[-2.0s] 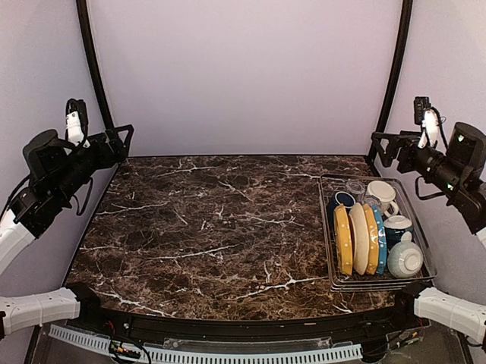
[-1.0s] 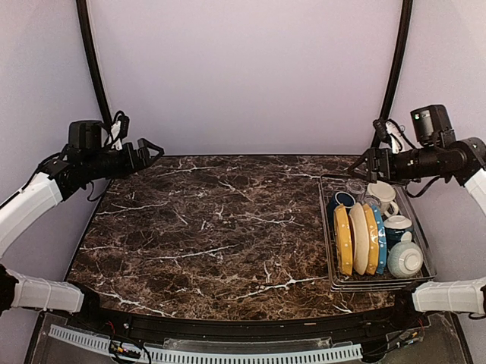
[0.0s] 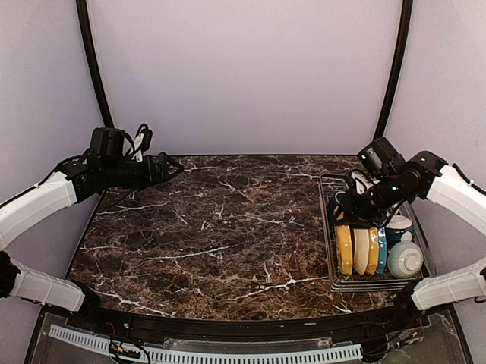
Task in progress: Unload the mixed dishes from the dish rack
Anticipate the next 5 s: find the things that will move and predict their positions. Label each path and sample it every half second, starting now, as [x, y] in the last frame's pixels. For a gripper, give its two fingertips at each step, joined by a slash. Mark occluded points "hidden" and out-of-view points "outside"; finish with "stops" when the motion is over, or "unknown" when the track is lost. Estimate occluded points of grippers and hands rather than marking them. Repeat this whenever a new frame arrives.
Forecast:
yellow dotted plate: [343, 240] [343, 240] [347, 228] [339, 198] [298, 186] [245, 216] [247, 218] [252, 218] [255, 215] [252, 212] [250, 202]
robot's left gripper: [162, 177]/[183, 168] [163, 178]/[184, 170] [165, 180]/[186, 172] [168, 183]/[189, 174] [178, 188]/[196, 169] [202, 218]/[214, 189] [221, 216]/[229, 201] [230, 217]/[236, 207] [235, 217]/[239, 211] [234, 214]/[237, 208] [232, 205]/[236, 200]
robot's right gripper: [333, 222]/[342, 225] [337, 224]/[341, 225] [345, 211]/[348, 213] [352, 182]/[355, 183] [286, 179]/[288, 178] [241, 227]/[243, 224] [240, 227]/[242, 224] [245, 230]/[246, 226] [242, 232]/[250, 217] [267, 200]/[295, 180] [319, 189]/[349, 181]

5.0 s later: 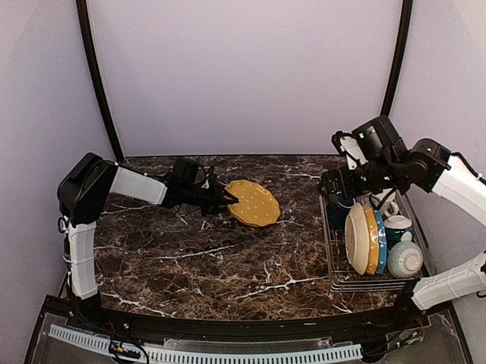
yellow dotted plate: [252, 202] [223, 193] [206, 185] stops
cream floral plate: [358, 238] [358, 238] [358, 238] [358, 238] [358, 238] [358, 238] [358, 234] [361, 216] [321, 167] [255, 203] [248, 205]
robot's left gripper: [232, 205]/[236, 200] [195, 199]/[197, 195] [187, 191]/[190, 185] [170, 200]/[188, 185] [168, 191]/[191, 181] [163, 189]/[187, 179] [163, 191]/[187, 182] [168, 193]/[191, 184] [185, 188]/[201, 173] [193, 205]/[202, 178] [217, 208]/[227, 192]
robot's right gripper: [319, 189]/[349, 181] [335, 184]/[365, 183] [339, 187]/[367, 186] [337, 201]/[362, 201] [349, 213]/[366, 218] [351, 218]/[362, 221] [352, 221]/[355, 221] [360, 199]/[363, 200] [320, 159]/[321, 157] [254, 213]/[254, 210] [238, 217]/[238, 214]

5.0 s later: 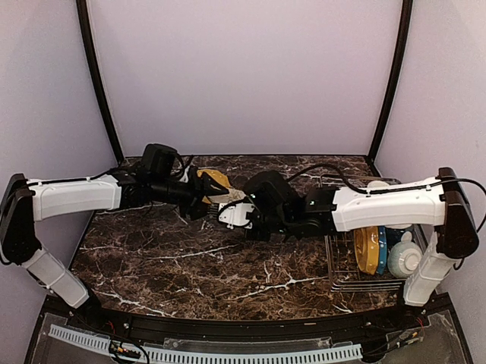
cream floral plate: [248, 206] [247, 199] [217, 190] [205, 184] stops
yellow dotted plate: [367, 239] [367, 239] [367, 239] [367, 239] [367, 239] [367, 239] [367, 239] [367, 239] [366, 239] [368, 235] [364, 208]
robot's left gripper: [216, 209]/[227, 191] [221, 207]/[223, 205] [195, 193]/[196, 191] [183, 185]/[184, 184] [180, 187]/[185, 181] [174, 197]/[188, 186] [165, 184]/[185, 174] [176, 187]/[196, 175] [176, 175]/[195, 161] [176, 175]/[196, 161] [180, 176]/[198, 162]
robot's right gripper: [238, 218]/[238, 214] [236, 224]/[238, 213] [265, 212]/[286, 181] [318, 193]/[346, 184] [337, 210]/[366, 206] [353, 215]/[375, 217] [360, 219]/[377, 221] [359, 218]/[369, 220] [359, 220]/[363, 221] [361, 216]/[366, 218] [366, 193]/[370, 194]

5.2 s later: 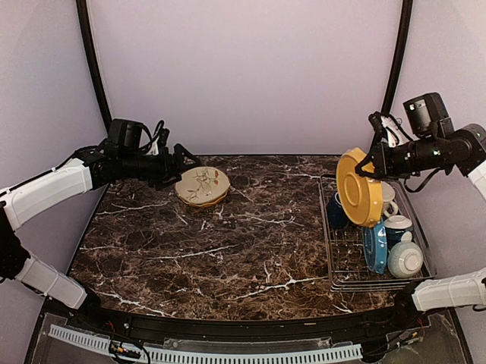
yellow dotted plate: [359, 187] [316, 194] [274, 200] [265, 206] [260, 207] [258, 212] [235, 199] [210, 183] [199, 175] [202, 179] [202, 182]
robot's left gripper: [181, 177]/[200, 163] [195, 180]/[210, 162] [208, 196]/[222, 173] [230, 216]/[247, 196] [245, 207]/[252, 197] [238, 207]/[242, 203] [214, 202]/[218, 199] [174, 177]/[177, 173] [178, 183]/[180, 180] [178, 186]/[185, 178] [171, 190]/[187, 179]
robot's right gripper: [356, 169]/[360, 170] [295, 175]/[299, 173] [263, 203]/[266, 199] [250, 218]/[252, 212] [248, 213]/[250, 208] [243, 221]/[257, 196] [264, 196]/[292, 170] [316, 186]/[347, 173] [329, 197]/[361, 190] [325, 194]/[355, 194] [350, 208]/[381, 206]

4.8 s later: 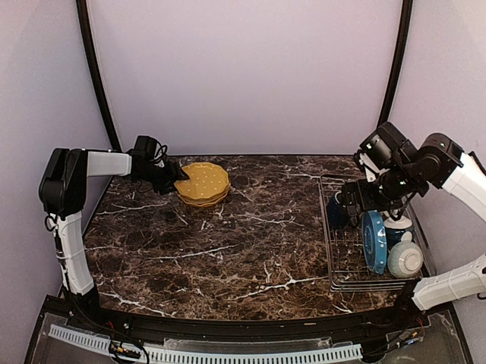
blue dotted plate: [375, 240] [375, 240] [375, 240] [375, 238] [365, 223] [335, 185] [273, 193] [251, 213] [250, 207] [244, 202] [220, 187]
robot's left gripper: [177, 189]/[189, 178] [163, 181]/[182, 171] [174, 179]/[195, 170] [172, 174]/[193, 165] [172, 173]/[192, 164] [185, 175]/[201, 162] [198, 197]/[206, 171] [223, 214]/[233, 189] [229, 211]/[237, 196] [238, 209]/[241, 202] [206, 193]/[209, 188]
robot's right gripper: [341, 207]/[373, 204] [357, 208]/[385, 209] [366, 228]/[383, 228] [370, 224]/[377, 224] [375, 205]/[382, 206] [347, 172]/[352, 171] [259, 196]/[262, 192] [239, 223]/[241, 218] [237, 219]/[240, 213] [238, 218]/[245, 207] [264, 216]/[291, 187]

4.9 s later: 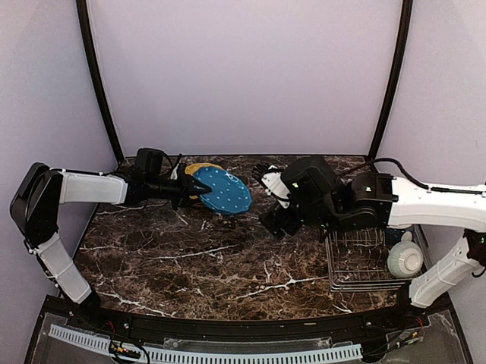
blue dotted plate: [222, 190] [201, 164] [200, 168] [200, 175] stops
robot's left gripper: [208, 196]/[211, 190] [188, 171]/[190, 166] [188, 176]/[191, 170] [187, 188]/[193, 177] [177, 190]/[194, 178] [165, 188]/[186, 179] [168, 151]/[189, 145] [167, 159]/[188, 153] [170, 164]/[191, 158] [171, 167]/[192, 161] [172, 167]/[193, 162]
robot's right gripper: [261, 216]/[288, 187] [282, 203]/[315, 192] [297, 195]/[332, 187] [313, 190]/[347, 187] [314, 195]/[348, 191] [322, 197]/[355, 194] [346, 198]/[378, 202] [342, 199]/[368, 207] [333, 189]/[354, 193] [332, 193]/[352, 197] [329, 201]/[353, 204]

